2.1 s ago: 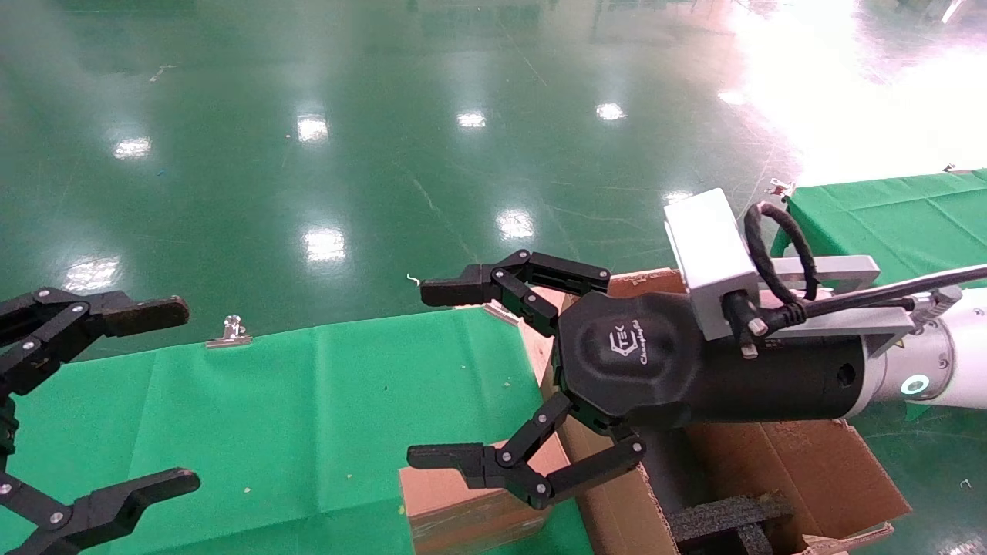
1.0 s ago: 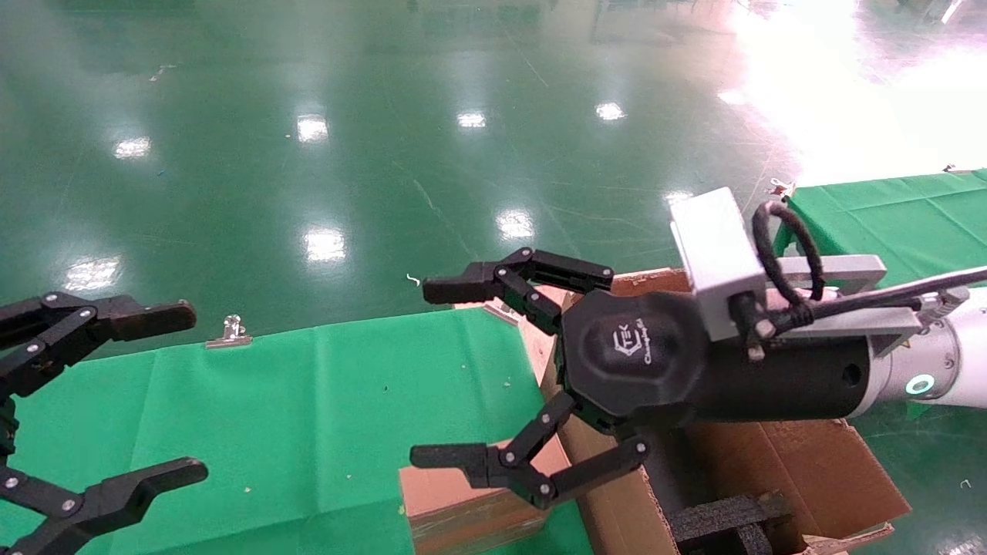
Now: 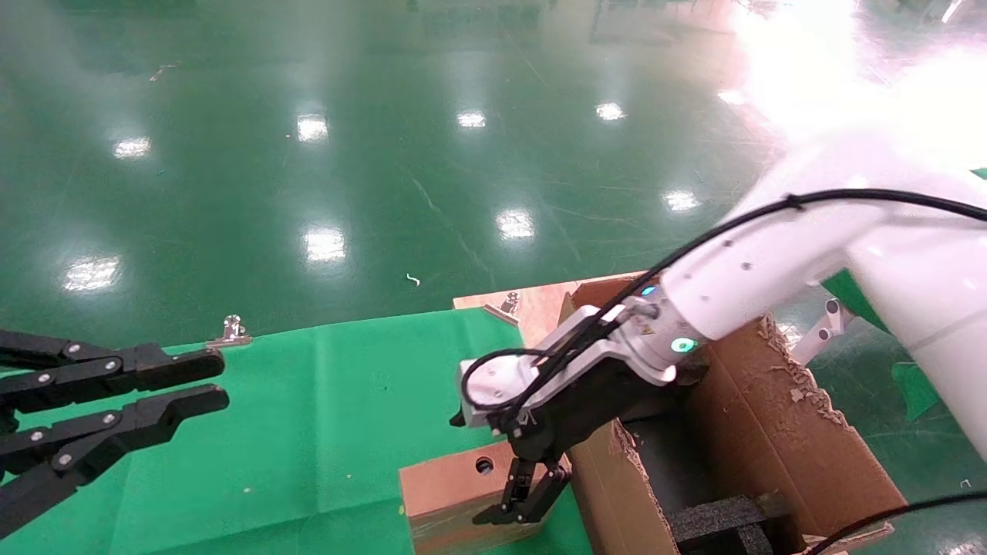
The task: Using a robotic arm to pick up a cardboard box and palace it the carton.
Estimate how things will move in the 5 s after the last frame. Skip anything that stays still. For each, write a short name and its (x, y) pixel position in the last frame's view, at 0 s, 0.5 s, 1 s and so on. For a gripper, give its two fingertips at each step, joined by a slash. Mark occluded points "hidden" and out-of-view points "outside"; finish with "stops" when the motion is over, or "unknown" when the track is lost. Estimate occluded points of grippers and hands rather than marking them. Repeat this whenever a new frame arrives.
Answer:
small cardboard box: (481, 498) (481, 498) (481, 498) (482, 500) (482, 503) (482, 478) (474, 371) (519, 268) (656, 263) (746, 310) (773, 349)
robot's left gripper: (146, 411)/(142, 369) (147, 394)/(146, 384) (147, 401)/(144, 377) (140, 432)/(132, 353) (122, 467)/(111, 333) (113, 478)/(102, 327) stops
robot's right gripper: (472, 506)/(454, 429) (493, 511)/(465, 441) (494, 512)/(464, 442) (490, 512)/(463, 446) (483, 505)/(463, 458) (476, 487)/(465, 459) (469, 350)/(459, 321) (485, 250)/(477, 219) (633, 238)/(628, 210) (746, 283)/(747, 258) (771, 308)/(784, 293)

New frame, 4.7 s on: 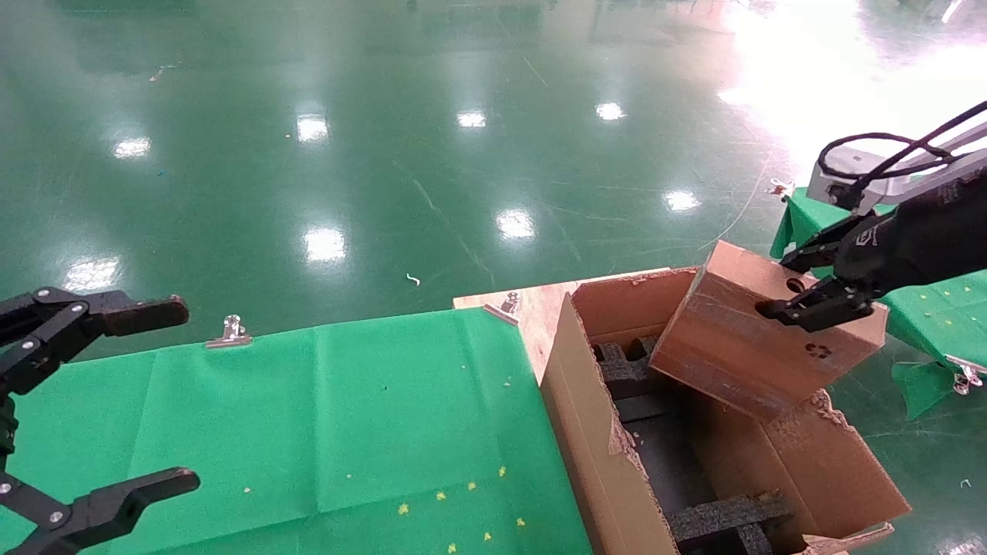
small cardboard box: (768, 331) (776, 361) (765, 360) (777, 368) (786, 376) (781, 382) (774, 390) (768, 398) (760, 408) (753, 420) (746, 428)
robot's right gripper: (756, 295)/(762, 273) (777, 317)/(792, 305) (776, 319)/(791, 309) (789, 326)/(807, 318) (791, 331)/(811, 324) (784, 336)/(804, 330) (772, 344)/(790, 338) (762, 358)/(780, 352) (755, 373)/(771, 368) (746, 389)/(763, 384) (738, 404)/(753, 399)

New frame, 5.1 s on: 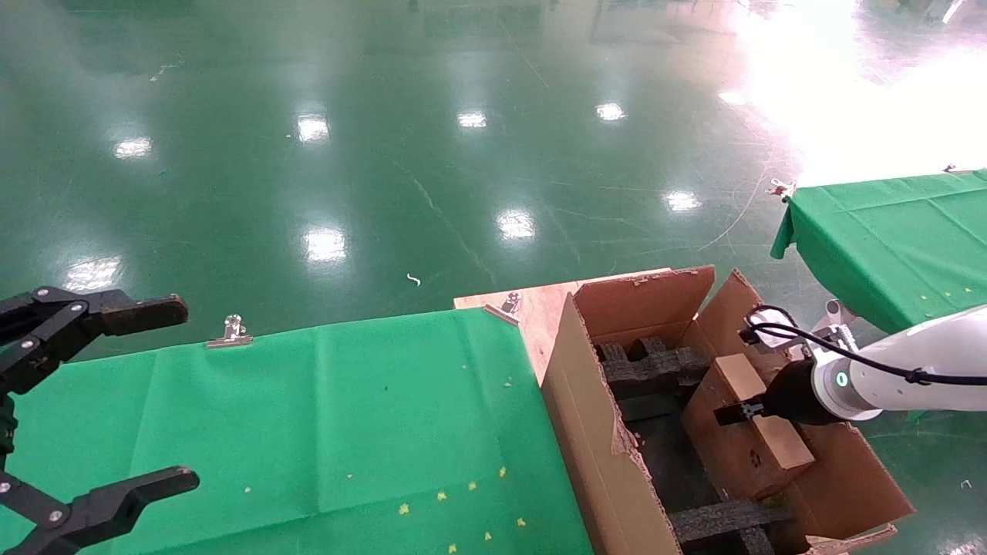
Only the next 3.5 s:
small cardboard box: (745, 430) (745, 433) (744, 434) (720, 441) stops
robot's right gripper: (737, 408)/(752, 402) (737, 417)/(751, 411) (736, 418)/(752, 412) (728, 405)/(758, 394) (684, 320)/(728, 307) (592, 240)/(640, 226) (574, 239)/(622, 224) (518, 276)/(562, 251)

